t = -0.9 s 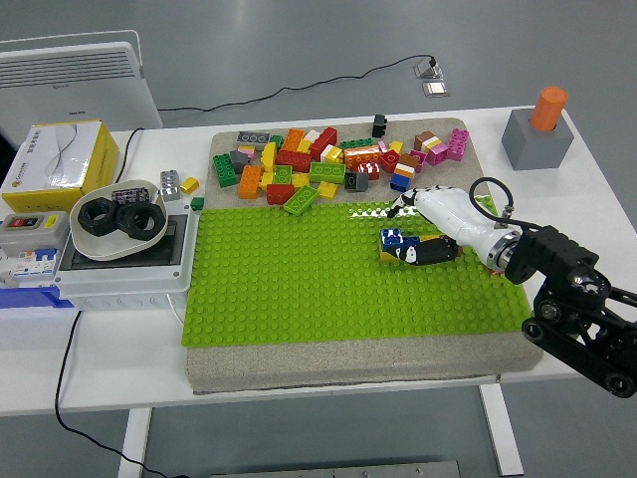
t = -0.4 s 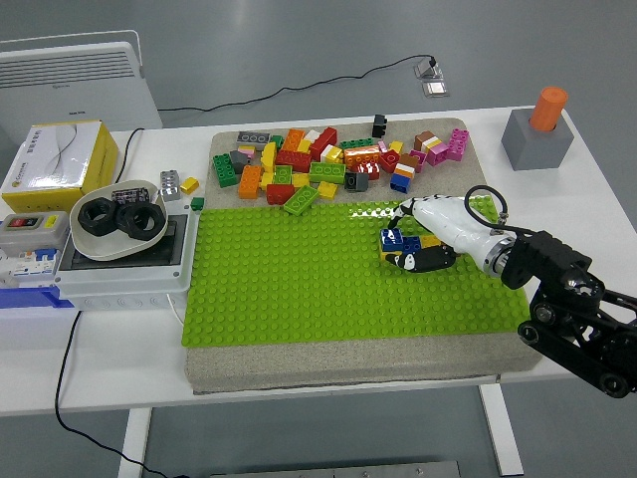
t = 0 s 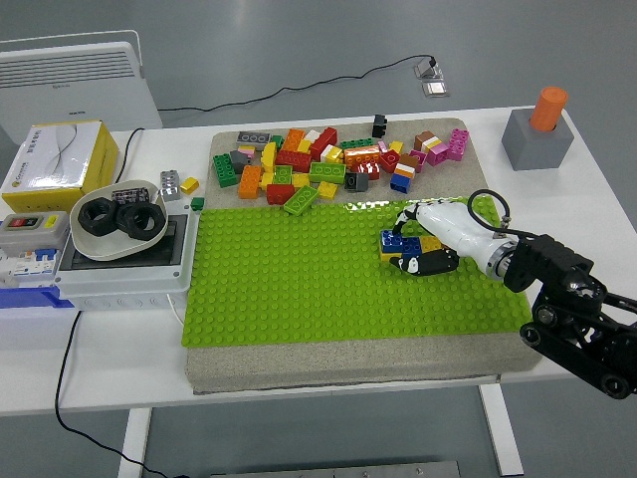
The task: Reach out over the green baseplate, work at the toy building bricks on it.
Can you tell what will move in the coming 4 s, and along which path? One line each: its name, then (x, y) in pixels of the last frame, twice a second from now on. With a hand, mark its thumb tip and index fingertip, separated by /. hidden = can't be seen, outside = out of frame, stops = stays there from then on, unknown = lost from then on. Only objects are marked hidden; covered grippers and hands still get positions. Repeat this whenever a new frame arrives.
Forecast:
white and black robot hand: (391, 260)/(394, 234) (389, 263)/(392, 237) (389, 264)/(391, 238) (386, 255)/(388, 232) (412, 222)/(414, 202) (495, 228)/(505, 198) (521, 253)/(526, 217) (517, 265)/(514, 227) (510, 270)/(504, 235)

